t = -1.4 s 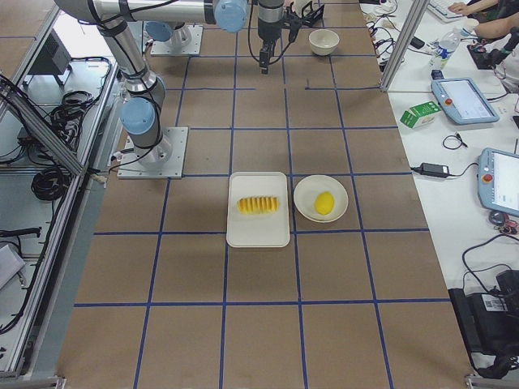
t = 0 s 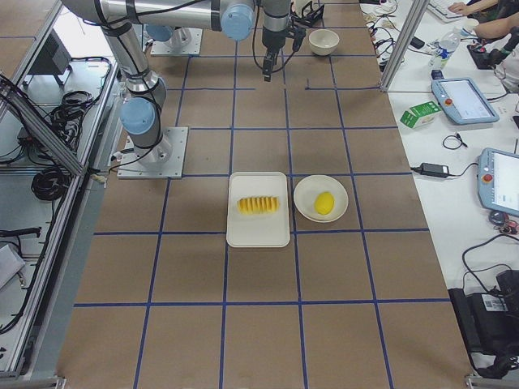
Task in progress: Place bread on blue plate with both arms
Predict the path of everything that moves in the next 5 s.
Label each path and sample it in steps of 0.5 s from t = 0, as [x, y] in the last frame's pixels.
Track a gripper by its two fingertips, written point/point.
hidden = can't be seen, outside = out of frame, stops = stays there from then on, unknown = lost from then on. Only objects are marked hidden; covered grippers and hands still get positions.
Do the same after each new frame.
robot's right gripper: [274, 65]/[268, 81] [276, 81]/[271, 98] [272, 105]/[267, 123] [268, 132]/[264, 151] [263, 148]/[261, 168] [259, 165]/[257, 186] [259, 180]/[259, 201] [261, 188]/[262, 208] [262, 193]/[264, 213] [261, 194]/[262, 214] [260, 198]/[261, 213]

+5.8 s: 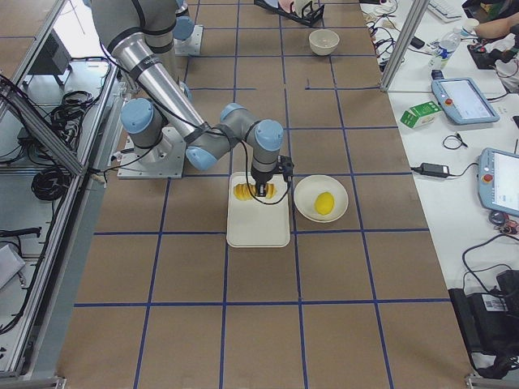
ridged yellow bread: [254, 191] [257, 170] [260, 144] [265, 109] [271, 73] [274, 52] [275, 53] [276, 53] [277, 54] stops
robot's left gripper: outside outside outside outside outside outside outside outside outside outside [281, 14]/[281, 14]
robot's right gripper: [258, 192]/[259, 196] [262, 176]/[262, 179] [262, 147]/[262, 150] [267, 104]/[267, 107] [273, 66]/[273, 68] [279, 53]/[278, 55] [279, 54]/[279, 57] [280, 56]/[280, 58] [279, 56]/[279, 58] [277, 58]/[277, 60] [282, 57]/[282, 59]

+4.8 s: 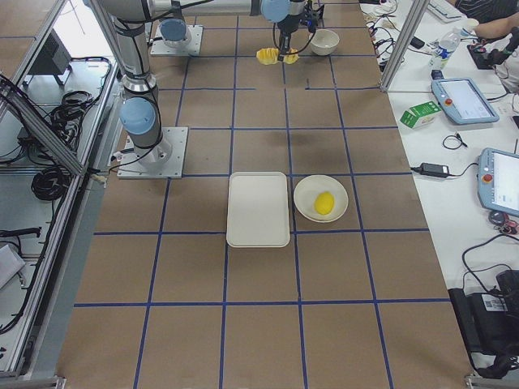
ridged yellow bread: [277, 56] [281, 57] [284, 60] [287, 67] [290, 73] [291, 78] [288, 82] stops
blue plate: hidden hidden [290, 73] [288, 77] [286, 82] stops
robot's left gripper: outside [284, 35]/[284, 35] [284, 60]/[284, 60] [281, 66]/[282, 67] [281, 44]/[283, 52] [276, 12]/[278, 23] outside/[277, 0] outside outside outside outside
robot's right gripper: [280, 58]/[280, 60] [283, 57]/[283, 60] [287, 61]/[287, 63] [292, 68]/[292, 70] [294, 75]/[294, 77] [293, 78]/[293, 80] [288, 83]/[288, 86] [288, 79]/[290, 89] [289, 70]/[291, 85] [291, 62]/[293, 78] [278, 59]/[278, 76]

